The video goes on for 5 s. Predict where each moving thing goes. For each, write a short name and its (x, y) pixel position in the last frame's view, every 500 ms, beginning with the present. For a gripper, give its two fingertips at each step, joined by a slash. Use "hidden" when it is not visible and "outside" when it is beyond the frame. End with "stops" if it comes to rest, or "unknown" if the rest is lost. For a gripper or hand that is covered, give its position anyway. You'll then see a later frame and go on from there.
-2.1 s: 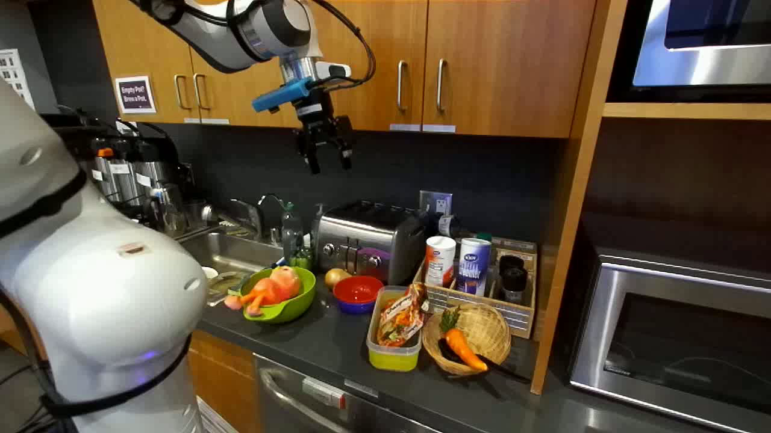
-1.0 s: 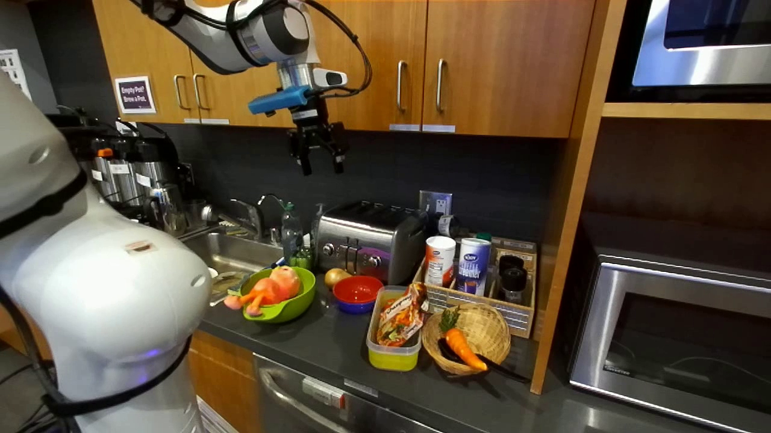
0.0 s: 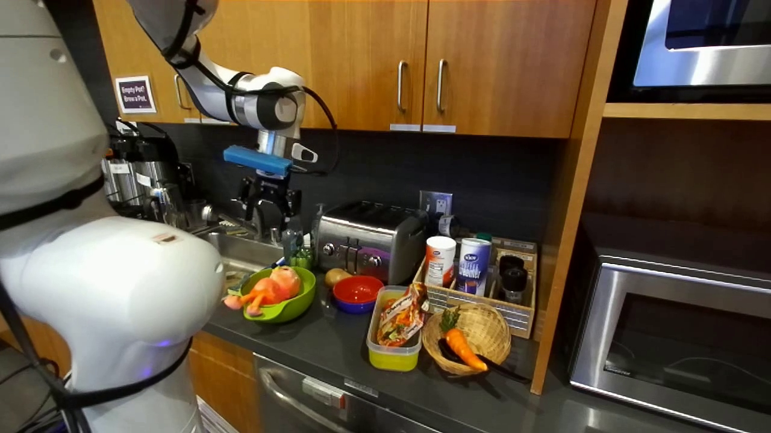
gripper: (283, 230)/(251, 220) (294, 242)/(262, 231) (295, 248)/(263, 238) (293, 251)/(261, 240) (296, 258)/(265, 248) (307, 285)/(277, 275) (307, 291)/(278, 281) (305, 291)/(276, 280) (292, 302)/(275, 295) (284, 300)/(276, 296) (279, 297)/(272, 293)

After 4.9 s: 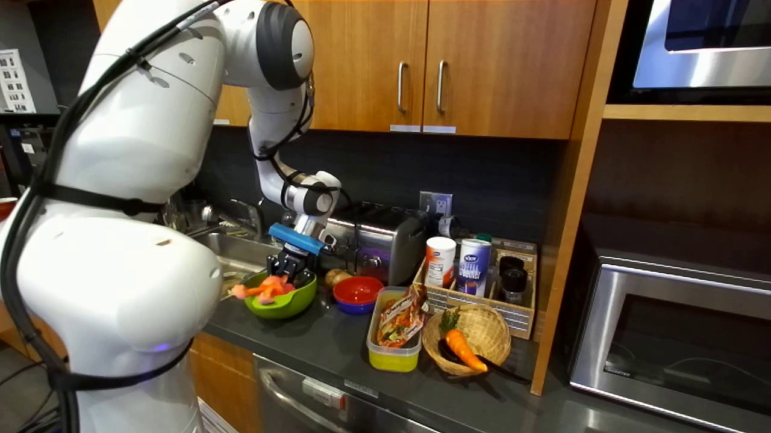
pink plush flamingo: (271, 287) (268, 284) (265, 280) (267, 271) (274, 257) (289, 254) (307, 255) (336, 251) (365, 261) (390, 275) (410, 281)
gripper: (281, 298)/(274, 295) (276, 290)/(269, 287) (274, 281)/(267, 278) (276, 270)/(268, 268) (283, 252)/(276, 249) (304, 244)/(297, 241) (321, 255)/(313, 252) (347, 250)/(339, 247) (377, 257)/(368, 253) (400, 274)/(391, 270) (421, 273)/(412, 268)

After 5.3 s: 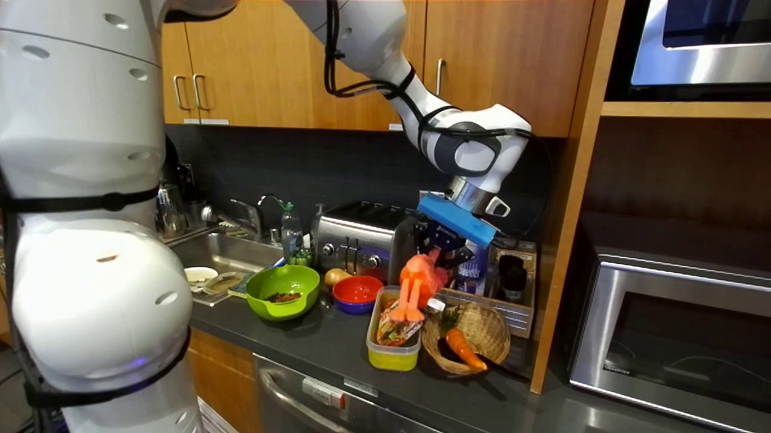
pink plush flamingo: (419, 281) (432, 286) (434, 286) (431, 288) (447, 291) (460, 299) (465, 309) (470, 320) (475, 323) stops
gripper: (428, 275)/(420, 270) (442, 280)/(434, 274) (440, 278)/(431, 273) (439, 280)/(431, 275) (454, 282)/(445, 278) (478, 284)/(469, 280) (481, 308)/(472, 303) (483, 312)/(471, 305) (500, 307)/(470, 292) (509, 300)/(471, 288) (491, 308)/(454, 298)

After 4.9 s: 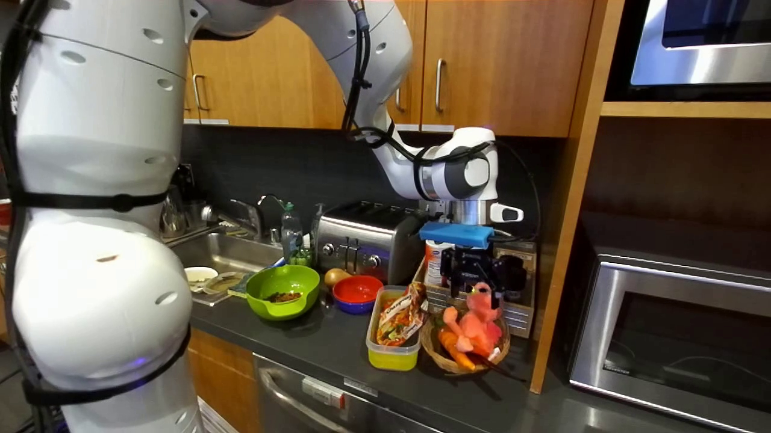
gripper: (495, 307)/(457, 296) (472, 304)/(436, 298) (468, 283)/(433, 282) (464, 259)/(430, 260) (447, 269)/(413, 270) (429, 278)/(393, 276) (433, 292)/(395, 288) (434, 310)/(395, 302) (427, 319)/(399, 312) (417, 317)/(412, 316) (427, 315)/(407, 310)

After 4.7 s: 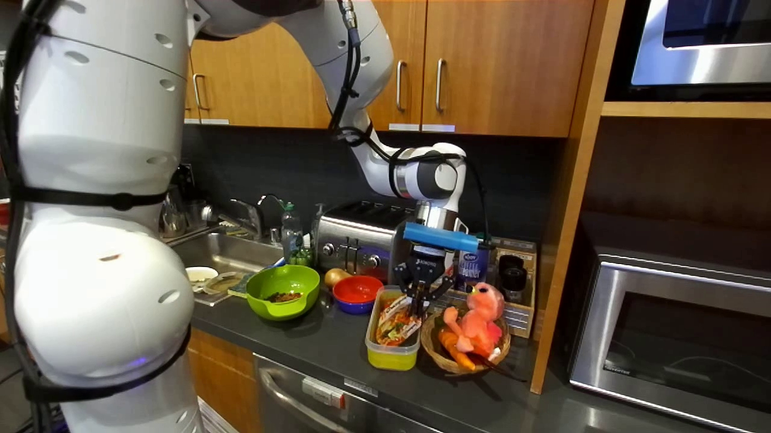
orange snack packet: (401, 316) (402, 315) (402, 316) (403, 317) (407, 316) (410, 316) (410, 316) (407, 317) (404, 318) (407, 311) (405, 295)
wicker basket: (465, 338) (465, 338) (465, 338) (466, 338) (474, 342) (481, 346) stops
toy carrot: (452, 343) (452, 343) (452, 343) (452, 343) (462, 347) (472, 350) stops
gripper: (418, 316)/(412, 315) (431, 313)/(405, 307) (443, 309)/(404, 302) (449, 317)/(412, 309) (439, 316)/(421, 311) (435, 311)/(430, 310) (433, 311)/(430, 310) (427, 313)/(424, 312) (422, 312)/(418, 312) (419, 299)/(415, 298) (419, 274)/(415, 274)

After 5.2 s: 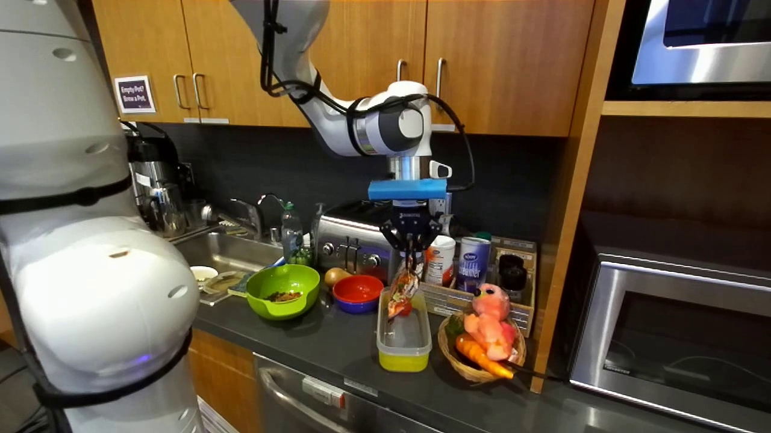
orange snack packet: (404, 289) (376, 287) (352, 275) (345, 264) (345, 262) (332, 256) (309, 255) (296, 263) (294, 263) (295, 263) (298, 273)
gripper: (414, 269)/(410, 269) (387, 265)/(383, 265) (358, 253)/(355, 253) (351, 237)/(348, 238) (354, 239)/(350, 239) (340, 231)/(337, 231) (316, 233)/(313, 233) (307, 243)/(304, 243) (305, 242)/(302, 242) (308, 244)/(304, 245) (310, 258)/(307, 258)

